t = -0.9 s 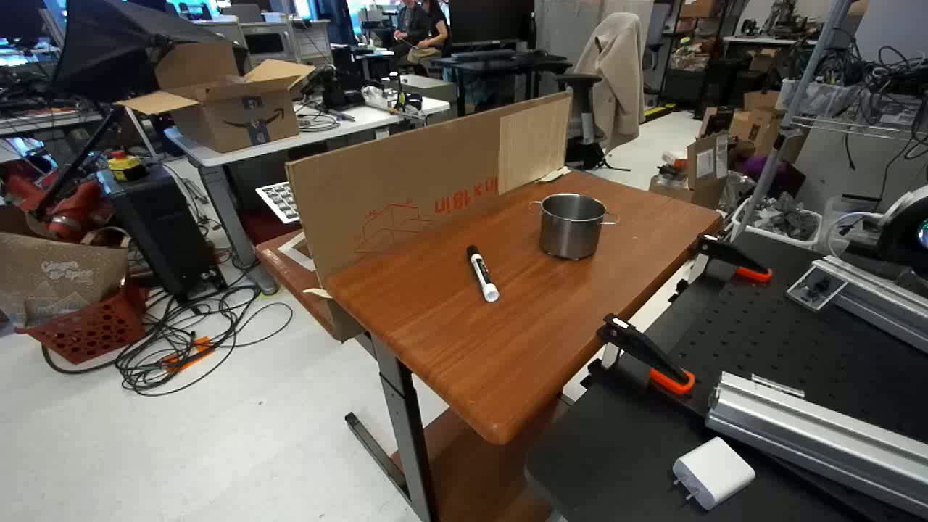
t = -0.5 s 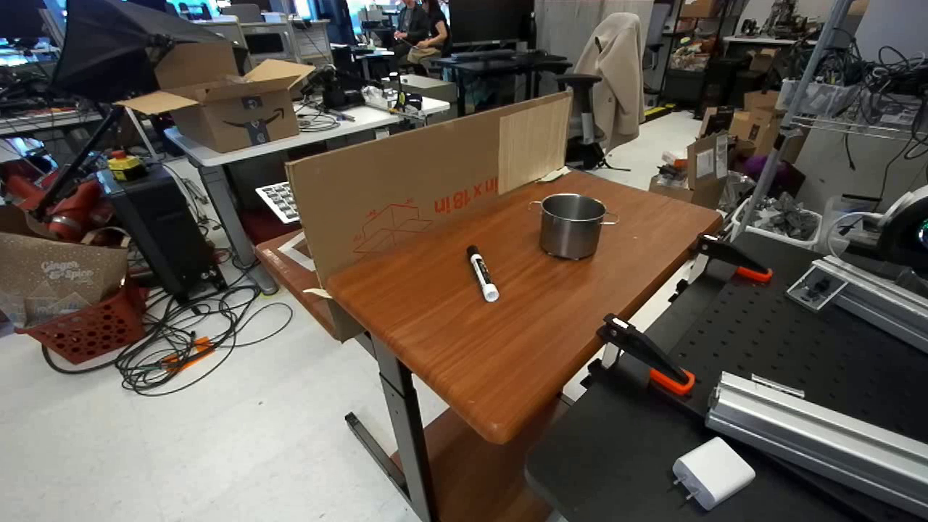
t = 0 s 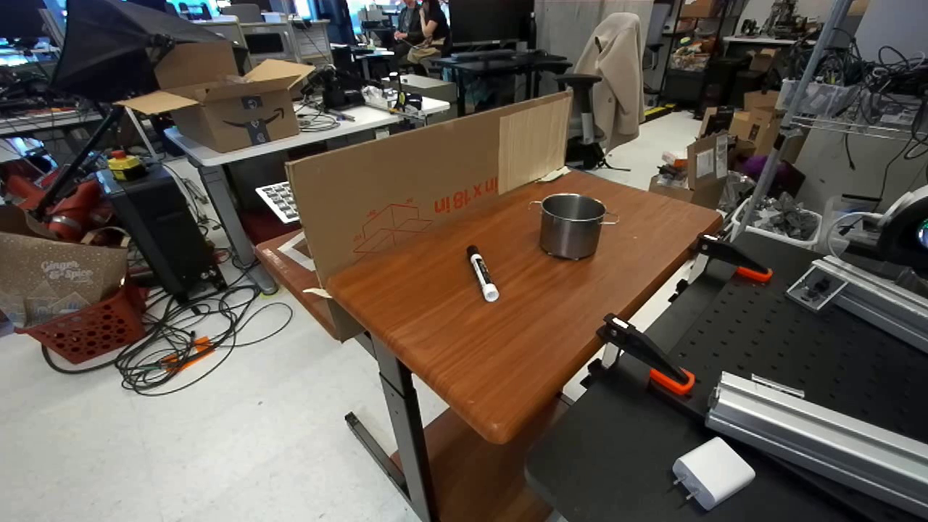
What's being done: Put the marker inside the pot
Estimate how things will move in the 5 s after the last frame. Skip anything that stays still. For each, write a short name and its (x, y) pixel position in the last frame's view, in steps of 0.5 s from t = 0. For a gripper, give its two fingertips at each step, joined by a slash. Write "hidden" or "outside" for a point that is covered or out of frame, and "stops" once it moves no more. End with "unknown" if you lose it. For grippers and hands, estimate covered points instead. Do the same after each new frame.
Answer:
black and white marker: (481, 274) (481, 274) (481, 274) (481, 274) (481, 274) (481, 274) (481, 274) (493, 249) (505, 221) (518, 192) (552, 159)
gripper: outside (680, 38)/(613, 42) (600, 108)/(533, 112) (555, 171)/(490, 173) (529, 216)/(467, 216) (513, 240)/(453, 240) (503, 257)/(454, 257) (484, 258)/(468, 258) (473, 243)/(461, 243) (516, 182)/(503, 181) (578, 115)/(566, 115)

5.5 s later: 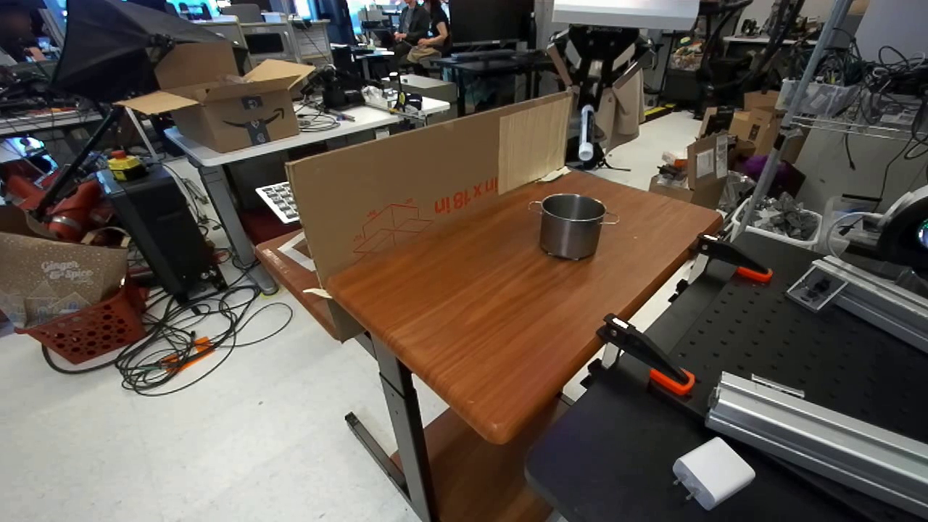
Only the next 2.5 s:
black and white marker: (586, 128) (583, 164) (580, 188) (573, 201) (569, 211) (573, 212)
gripper: (593, 107)/(580, 106) (589, 142)/(577, 141) (586, 166)/(574, 166) (587, 173)/(565, 174) (600, 165)/(549, 167) (606, 161)/(548, 165)

